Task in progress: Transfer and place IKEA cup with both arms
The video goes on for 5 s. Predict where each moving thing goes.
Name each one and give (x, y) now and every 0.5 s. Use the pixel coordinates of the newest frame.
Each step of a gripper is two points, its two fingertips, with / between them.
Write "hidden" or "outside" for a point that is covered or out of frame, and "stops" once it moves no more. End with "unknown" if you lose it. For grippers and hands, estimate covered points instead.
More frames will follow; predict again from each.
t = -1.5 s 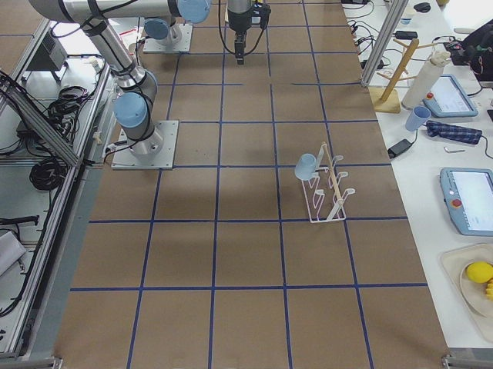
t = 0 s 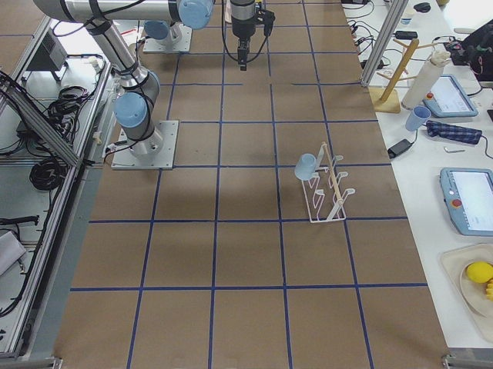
robot's right gripper: (247, 54)/(244, 70) (252, 73)/(250, 91) (261, 94)/(263, 113) (278, 119)/(284, 138) (289, 134)/(297, 152) (296, 144)/(305, 163) (299, 150)/(308, 168) (302, 152)/(311, 170) (304, 154)/(313, 172) stops

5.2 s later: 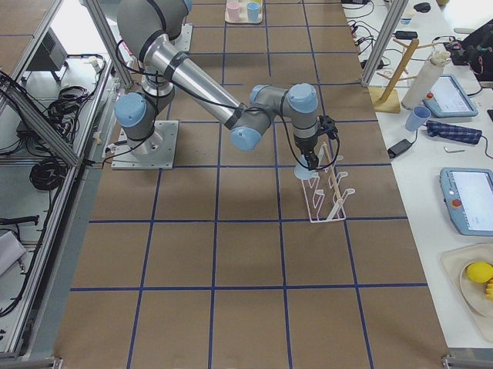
light blue cup: (305, 167) (304, 161) (299, 146) (290, 118) (281, 87) (271, 55) (259, 23) hidden hidden hidden hidden
robot's left gripper: outside outside outside outside outside outside (254, 3)/outside outside (264, 2)/outside (255, 9)/outside (252, 9)/outside
robot's right gripper: (305, 158)/(312, 170) (305, 151)/(312, 164) (300, 136)/(307, 149) (289, 106)/(292, 119) (284, 73)/(285, 86) (274, 47)/(273, 59) (268, 9)/(265, 25) outside/(265, 7) outside/(262, 1) stops

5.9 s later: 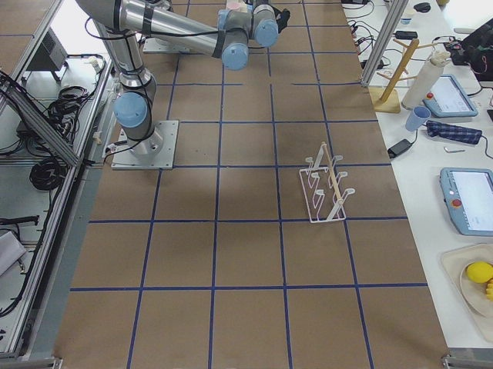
robot's left gripper: (255, 3)/outside outside outside outside (252, 3)/(252, 3) outside outside outside outside outside outside
robot's right gripper: outside/(257, 1) outside/(256, 1) outside/(257, 5) outside/(269, 15) (285, 30)/(271, 50) (270, 52)/(258, 71) (261, 62)/(252, 78) (255, 60)/(249, 76) stops

